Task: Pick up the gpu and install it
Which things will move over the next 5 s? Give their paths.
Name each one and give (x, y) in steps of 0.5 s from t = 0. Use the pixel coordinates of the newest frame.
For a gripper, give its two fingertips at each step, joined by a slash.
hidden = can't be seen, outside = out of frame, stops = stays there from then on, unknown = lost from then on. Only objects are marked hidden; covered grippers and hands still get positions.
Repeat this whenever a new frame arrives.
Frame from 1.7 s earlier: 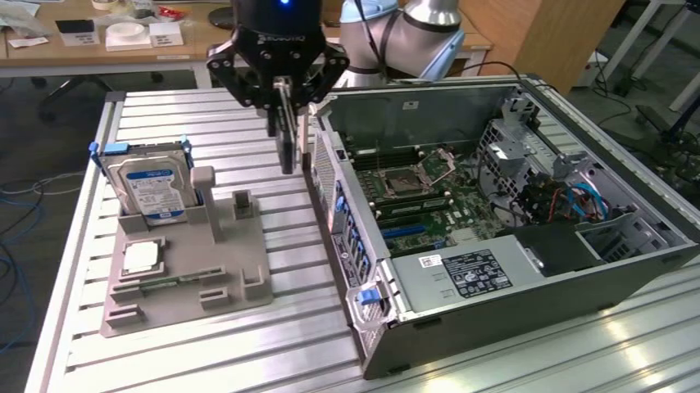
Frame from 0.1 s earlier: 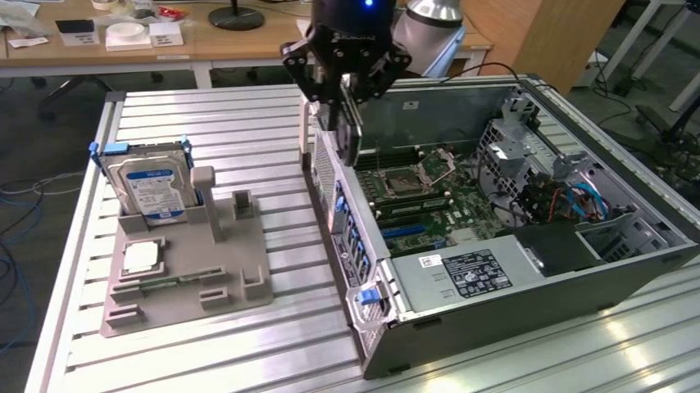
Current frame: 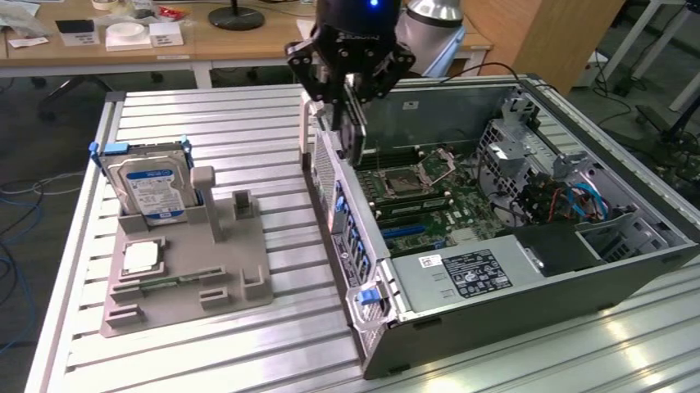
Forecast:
graphics card: (347, 118) (365, 116) (383, 115) (401, 112) (419, 111) (434, 109) (450, 108) (463, 107) (473, 106) stops
gripper: (348, 125)/(333, 126) (366, 124)/(351, 124) (381, 122)/(367, 123) (397, 121)/(383, 122) (413, 119)/(400, 120) (428, 118)/(415, 118) (444, 116)/(431, 117) (459, 115)/(446, 116) (470, 114)/(457, 114) stops

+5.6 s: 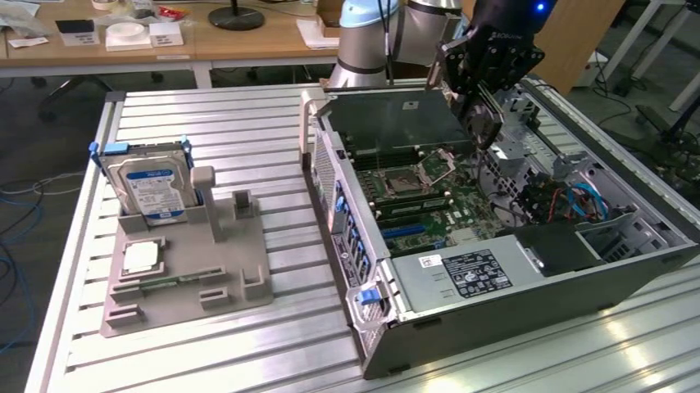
graphics card: (474, 106) (472, 106) (471, 105) (468, 105) (466, 105) (464, 104) (462, 103) (460, 103) stops

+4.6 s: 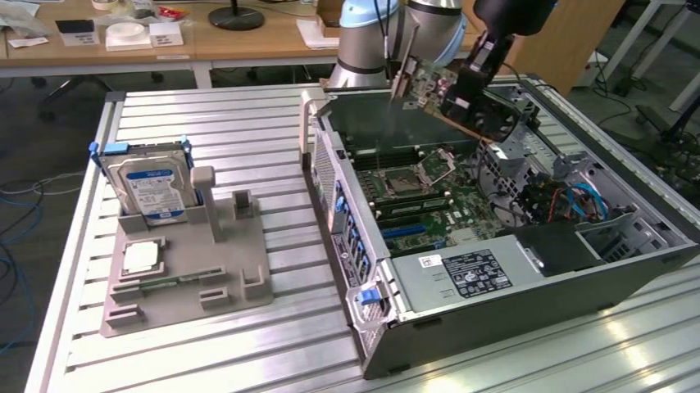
graphics card: (456, 103) (455, 103) (455, 103) (454, 103) (454, 103) (454, 106) (452, 109) (451, 114) (449, 119) (447, 124) (445, 129)
gripper: (461, 113)/(456, 119) (461, 113)/(457, 120) (460, 114)/(457, 121) (459, 114)/(458, 122) (460, 115)/(460, 123) (461, 117)/(461, 125) (459, 120)/(461, 128) (457, 124)/(460, 132) (454, 129)/(458, 138) (452, 134)/(456, 143) (451, 137)/(456, 146)

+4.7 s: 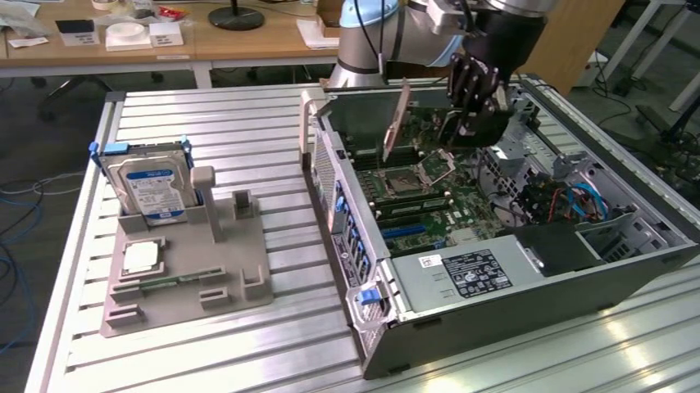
graphics card: (446, 127) (445, 131) (443, 136) (439, 145) (437, 151) (435, 155) (433, 159) (431, 163) (429, 167) (427, 171) (425, 175)
gripper: (451, 136)/(455, 144) (452, 138)/(456, 147) (450, 142)/(455, 151) (444, 154)/(449, 163) (442, 157)/(446, 166) (439, 161)/(443, 169) (439, 163)/(444, 172) (436, 168)/(441, 176) (433, 171)/(437, 180) (434, 176)/(439, 185) (430, 179)/(435, 188)

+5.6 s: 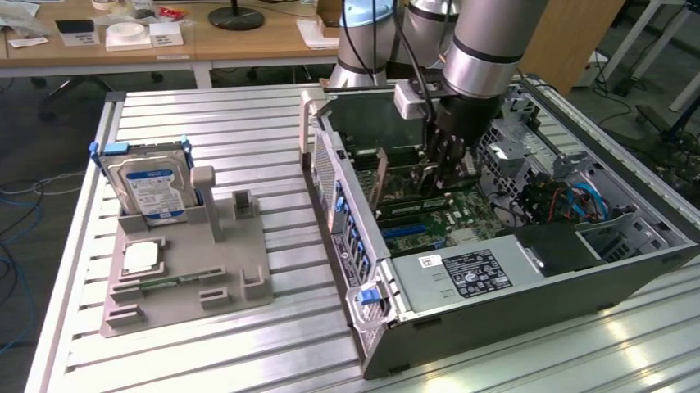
graphics card: (423, 180) (420, 186) (418, 190) (416, 193) (413, 199) (410, 203) (409, 205) (407, 209) stops
gripper: (430, 185)/(435, 194) (426, 189)/(431, 198) (425, 194)/(430, 203) (423, 198)/(428, 207) (421, 202)/(425, 212) (417, 206)/(421, 215) (415, 210)/(419, 219) (414, 213)/(419, 222) stops

